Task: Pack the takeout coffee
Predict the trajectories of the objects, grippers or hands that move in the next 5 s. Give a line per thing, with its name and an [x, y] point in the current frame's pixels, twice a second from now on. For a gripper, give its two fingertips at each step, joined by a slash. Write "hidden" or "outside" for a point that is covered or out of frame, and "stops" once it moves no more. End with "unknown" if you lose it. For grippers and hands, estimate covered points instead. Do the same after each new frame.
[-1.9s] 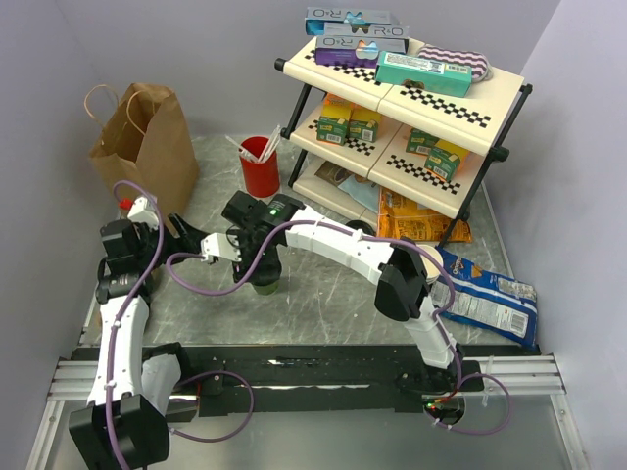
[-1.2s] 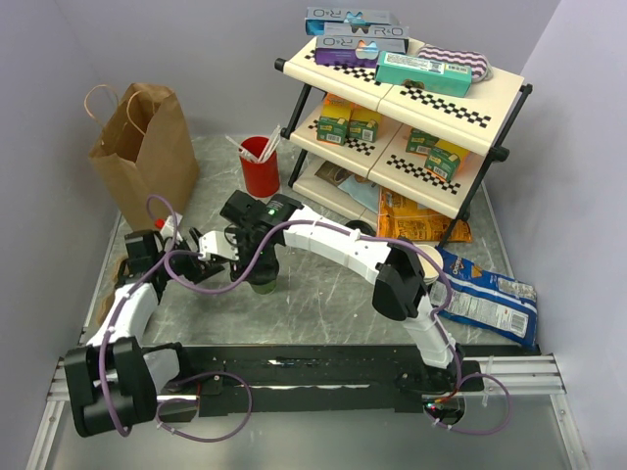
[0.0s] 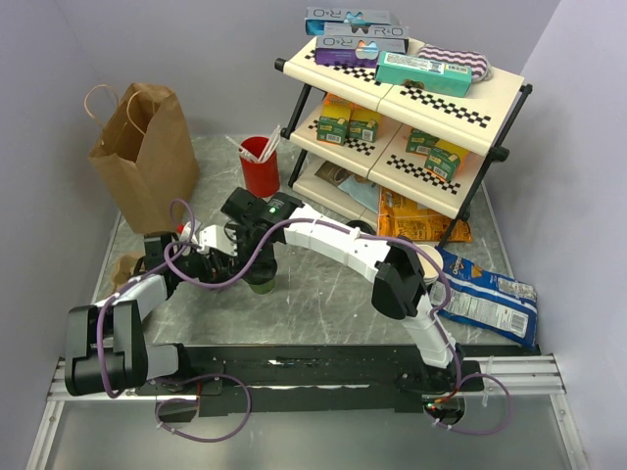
robot's left gripper: [239, 276]/[248, 263] [240, 277]/[249, 263] [240, 277]/[249, 263] [241, 277]/[250, 263] [243, 277]/[251, 263] [246, 274]/[251, 260] [243, 274]/[251, 262] [242, 271]/[252, 262] [241, 269]/[252, 263] [253, 287]/[264, 283] [254, 271]/[263, 272]
robot's right gripper: [258, 280]/[255, 252] [258, 280]/[259, 250] [275, 243]/[284, 227] [263, 257]/[273, 258] [268, 265]/[275, 270] [270, 262]/[276, 270] [271, 266]/[277, 267] [268, 265]/[276, 266] [266, 262]/[274, 265] [264, 256]/[272, 261] [273, 253]/[281, 259]

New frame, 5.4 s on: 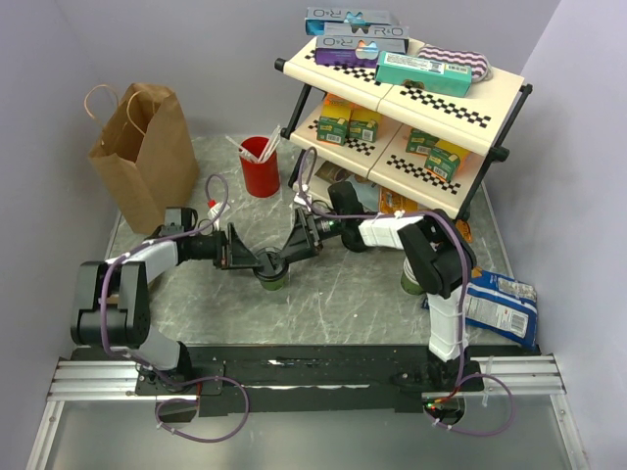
robot's left gripper: [253, 265]/[261, 263] [255, 254]/[263, 249] [258, 256]/[266, 248] [258, 260]/[266, 250] [262, 265]/[266, 252] [262, 259]/[267, 249] [259, 252]/[267, 244] [234, 256]/[248, 245] [234, 264]/[248, 251] [238, 266]/[250, 253] [242, 268]/[254, 255]
robot's right gripper: [280, 255]/[287, 260] [278, 269]/[288, 270] [277, 272]/[288, 274] [277, 273]/[286, 275] [277, 275]/[286, 275] [276, 273]/[285, 274] [280, 265]/[288, 266] [288, 263]/[300, 264] [286, 260]/[298, 262] stops

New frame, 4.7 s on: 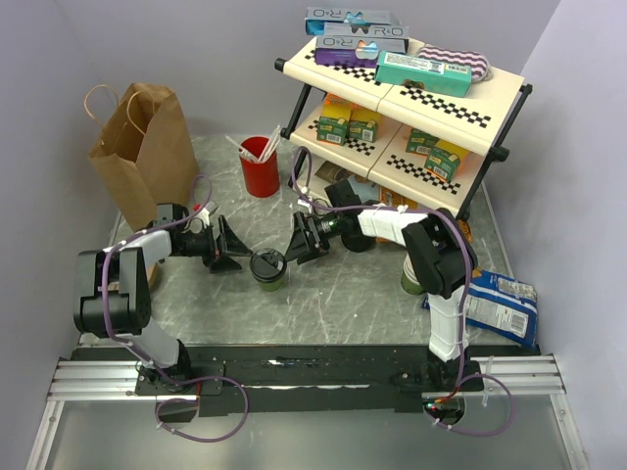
green coffee cup with black lid: [268, 270] [272, 278] [275, 285] [302, 293] [329, 303] [342, 323] [348, 336] [349, 342] [350, 345] [353, 333] [348, 307]
robot's left gripper: [241, 266]/[253, 254] [243, 268]/[254, 254] [245, 259]/[251, 247] [248, 268]/[253, 261] [255, 266]/[263, 270] [276, 288]/[282, 296] [314, 292]/[319, 315] [338, 323]/[343, 353] [338, 333]/[343, 365] [346, 319]/[350, 351] [340, 294]/[346, 324]
robot's right gripper: [284, 260]/[297, 262] [284, 261]/[296, 263] [284, 261]/[298, 262] [284, 261]/[298, 261] [288, 254]/[302, 251] [343, 259]/[358, 243] [360, 278]/[374, 257] [369, 221]/[394, 206] [375, 217]/[401, 204] [376, 220]/[400, 205] [359, 222]/[380, 208]

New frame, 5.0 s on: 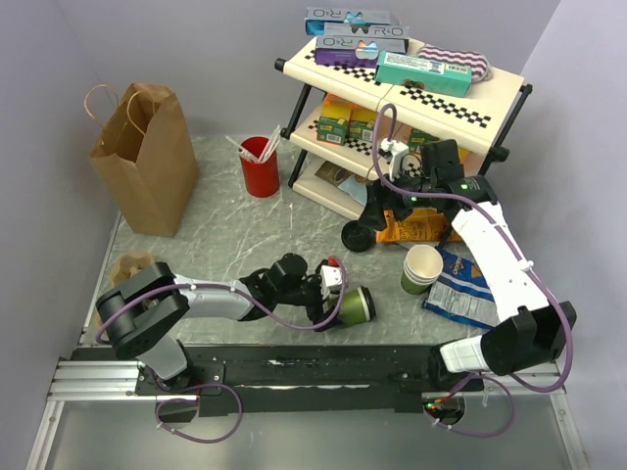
green coffee cup with black lid: [348, 307] [357, 308] [354, 303] [334, 274] [312, 253] [308, 252] [308, 256] [307, 267] [305, 277] stops
robot's left gripper: [340, 293]/[346, 323] [359, 290]/[363, 317] [351, 297]/[352, 322] [325, 244]/[336, 270] [303, 243]/[317, 268] [297, 238]/[312, 264] [300, 246]/[314, 270] [298, 259]/[310, 282] [296, 268]/[307, 293] [294, 270]/[306, 301] [289, 262]/[301, 295]
robot's right gripper: [360, 221]/[381, 207] [361, 221]/[382, 205] [362, 211]/[384, 194] [338, 218]/[355, 202] [334, 212]/[356, 200] [322, 231]/[341, 222] [316, 244]/[333, 236] [314, 254]/[333, 248] [312, 251]/[331, 245] [312, 250]/[332, 242] [311, 230]/[332, 220]

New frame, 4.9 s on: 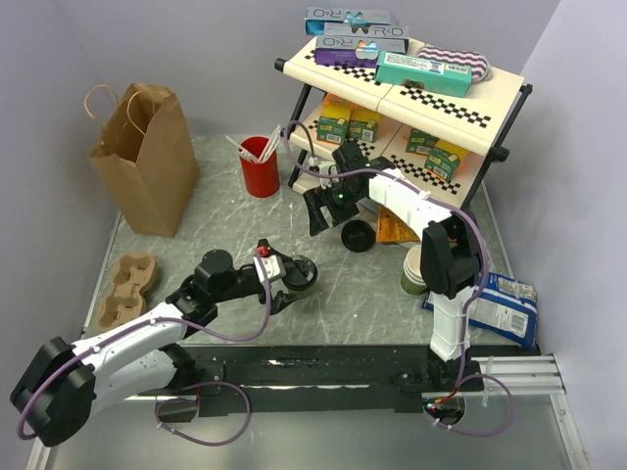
robot's left gripper: [291, 260]/[303, 294] [277, 230]/[296, 258] [262, 248]/[281, 249] [274, 259]/[287, 257] [280, 267]/[291, 261] [283, 265]/[293, 258] [286, 266]/[294, 258] [289, 268]/[294, 261] [290, 266]/[293, 260] [289, 264]/[293, 258] [285, 253]/[291, 249]
robot's right gripper: [312, 234]/[333, 225] [318, 221]/[337, 212] [319, 259]/[333, 250] [315, 270]/[327, 262] [311, 274]/[320, 267] [311, 280]/[319, 275] [309, 283]/[316, 280] [307, 285]/[316, 284] [306, 287]/[315, 285] [304, 288]/[314, 283] [304, 276]/[315, 264]

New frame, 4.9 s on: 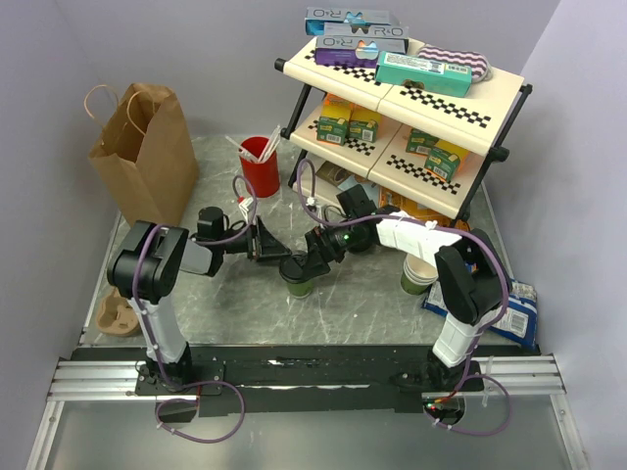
robot's left gripper: [285, 256]/[291, 252] [282, 247]/[291, 244] [257, 238]/[275, 235] [257, 264]/[275, 259] [264, 274]/[281, 270] [265, 274]/[282, 270] [270, 272]/[287, 268] [271, 275]/[289, 269] [271, 277]/[289, 269] [277, 263]/[293, 261] [270, 247]/[286, 248]
robot's right gripper: [303, 277]/[313, 266] [309, 273]/[321, 263] [318, 236]/[332, 228] [314, 243]/[330, 236] [306, 255]/[318, 248] [302, 272]/[314, 264] [303, 275]/[312, 270] [306, 274]/[314, 269] [306, 274]/[314, 269] [303, 259]/[311, 251] [321, 256]/[332, 245]

